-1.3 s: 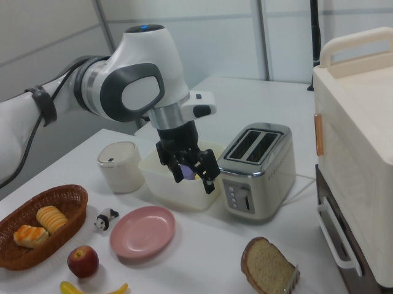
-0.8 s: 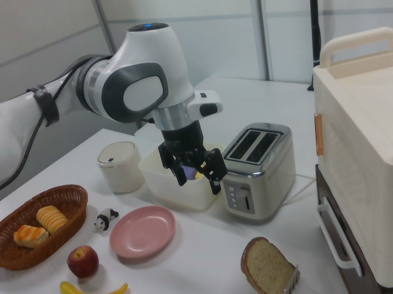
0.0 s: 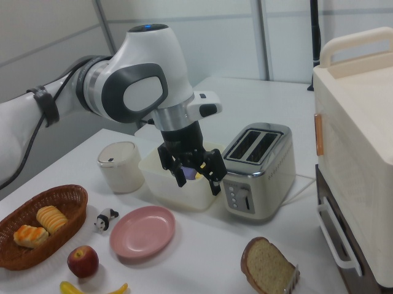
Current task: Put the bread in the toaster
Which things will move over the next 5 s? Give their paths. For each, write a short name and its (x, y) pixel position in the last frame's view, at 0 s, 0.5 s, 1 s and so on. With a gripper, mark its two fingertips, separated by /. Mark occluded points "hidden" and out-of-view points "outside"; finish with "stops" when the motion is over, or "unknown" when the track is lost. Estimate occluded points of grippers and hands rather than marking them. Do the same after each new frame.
slice of bread: (269, 268) (269, 268) (269, 268) (269, 268) (268, 269) (268, 269) (268, 267) (270, 255) (272, 229) (271, 198) (262, 164)
gripper: (217, 193)/(185, 186) (223, 205)/(192, 198) (235, 226)/(203, 217) (247, 237)/(215, 229) (255, 247)/(224, 239) (254, 258)/(235, 254) (249, 256)/(243, 255) (254, 243)/(248, 242) (256, 217)/(250, 217) (252, 185)/(247, 183) (239, 152)/(234, 150)

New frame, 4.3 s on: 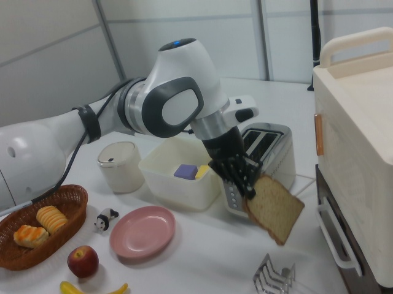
slice of bread: (273, 208) (265, 175) (257, 142) (245, 126) (249, 130) (252, 134) (256, 138) (258, 141) (260, 144) stops
gripper: (253, 196)/(247, 195) (242, 162)/(237, 159) (237, 135)/(232, 132) (226, 123)/(222, 120) (229, 126)/(225, 124) (240, 133)/(235, 131) (244, 138)/(238, 134) (241, 145)/(231, 139) (246, 148)/(221, 135) (238, 157)/(210, 145) (227, 184)/(199, 174)

